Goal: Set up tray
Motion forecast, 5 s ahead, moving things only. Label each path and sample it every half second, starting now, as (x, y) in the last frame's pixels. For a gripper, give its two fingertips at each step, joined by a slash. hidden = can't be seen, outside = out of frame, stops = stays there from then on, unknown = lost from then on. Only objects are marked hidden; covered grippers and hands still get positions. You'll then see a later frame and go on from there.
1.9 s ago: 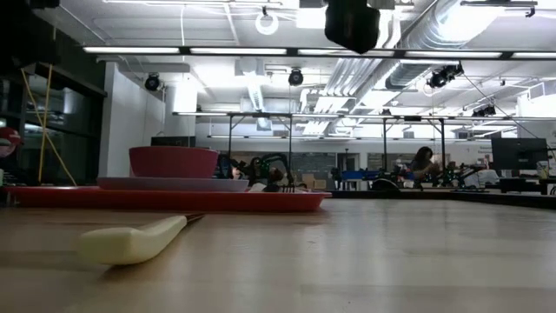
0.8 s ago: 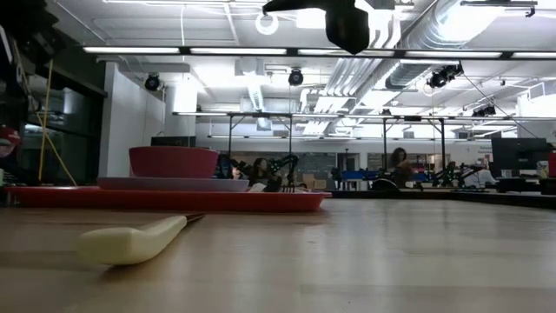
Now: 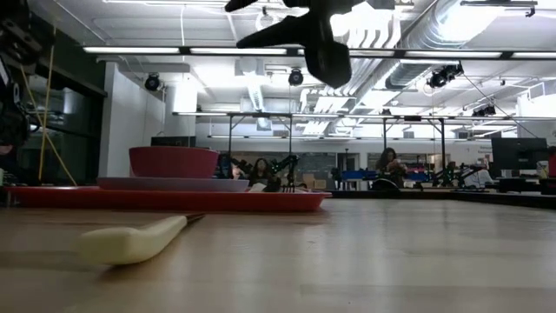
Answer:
robot's right gripper: (228, 1)/(237, 28) (202, 12)/(218, 37) (167, 77)/(190, 99) (137, 58)/(157, 81) (119, 38)/(141, 65) (104, 24)/(140, 68) (158, 79)/(197, 112) (155, 20)/(191, 54) (152, 107)/(194, 134) (152, 167)/(196, 189) (148, 185)/(193, 207)

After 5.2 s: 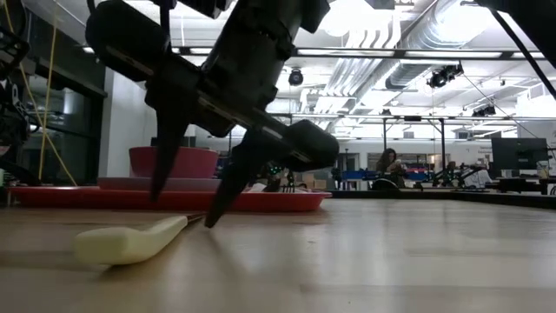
knife with cream handle: (143, 238) (143, 238) (143, 238) (143, 238) (143, 238) (143, 238) (156, 239) (181, 238) (277, 235) (364, 233) (408, 231)
robot's right gripper: (154, 188)/(200, 209) (163, 218)/(207, 235) (180, 226)/(219, 239) (155, 216)/(195, 233) (154, 216)/(192, 232) (171, 230)/(198, 240) (188, 243)/(194, 245) (216, 250)/(221, 251) (272, 258)/(277, 258) (328, 255)/(332, 254) (350, 252)/(354, 251)

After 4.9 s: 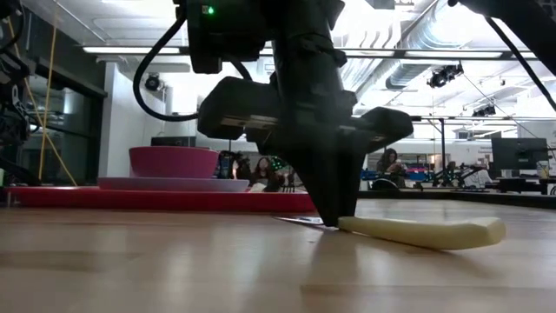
knife with cream handle: (403, 231) (426, 229) (448, 226) (457, 225) (458, 225) (460, 225) (464, 226) (469, 226) (469, 226) (419, 219) (419, 219)
robot's right gripper: (351, 252)/(355, 251) (365, 248)/(368, 247) (400, 237)/(405, 234) (407, 238)/(412, 234) (412, 236)/(417, 232) (414, 235)/(420, 231) (423, 234)/(429, 230) (414, 238)/(423, 229) (403, 238)/(413, 227) (382, 191)/(392, 183) (390, 198)/(399, 190)

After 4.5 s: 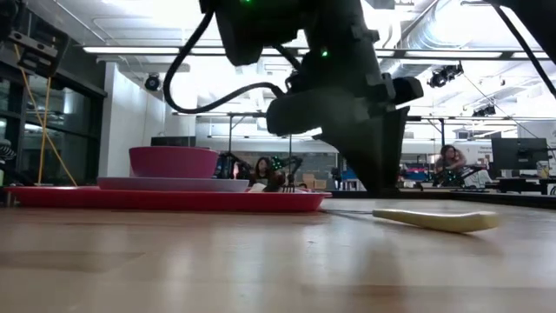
knife with cream handle: (419, 219) (419, 219) (419, 219) (419, 219) (419, 219) (419, 219) (419, 219) (419, 219) (421, 219) (428, 218) (447, 214)
robot's right gripper: (382, 191)/(392, 183) (390, 198)/(399, 190) (388, 184)/(397, 182) (388, 183)/(398, 185) (374, 184)/(383, 187) (376, 184)/(386, 187) (366, 183)/(387, 188) (374, 207)/(392, 209) (382, 239)/(397, 238) (394, 239)/(398, 239) (413, 237)/(414, 237)

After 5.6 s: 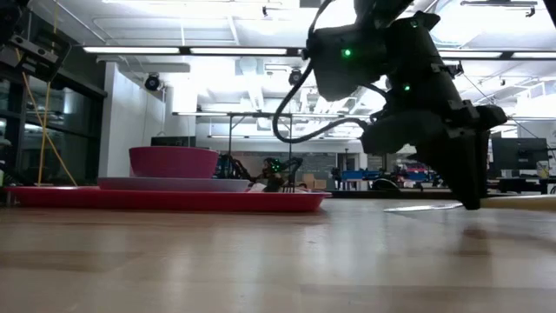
knife with cream handle: (491, 203) (475, 176) (425, 154) (343, 146) (299, 148) (284, 163) (293, 172) (296, 184) (300, 188) stops
robot's right gripper: (479, 206)/(480, 205) (469, 195)/(469, 194) (416, 156)/(416, 156) (318, 147)/(319, 148) (299, 141)/(300, 141) (286, 163)/(287, 164) (295, 168)/(296, 169) (296, 183)/(297, 183) (297, 191)/(299, 192) (296, 198)/(297, 199) (290, 195)/(298, 199)

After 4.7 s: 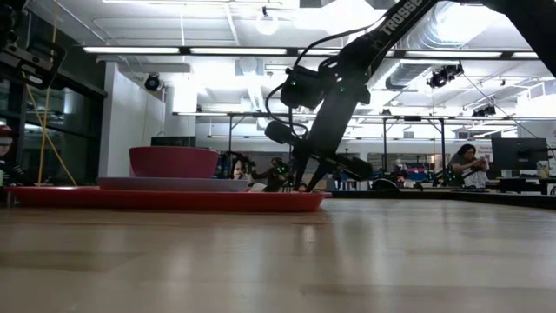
robot's right gripper: (293, 197)/(297, 199) (289, 194)/(297, 199) (287, 181)/(294, 185) (291, 163)/(298, 167) (302, 113)/(307, 118) (335, 86)/(340, 90) (348, 102)/(352, 108) (388, 90)/(390, 97) (405, 91)/(406, 99) (411, 90)/(411, 98) (413, 84)/(412, 92)

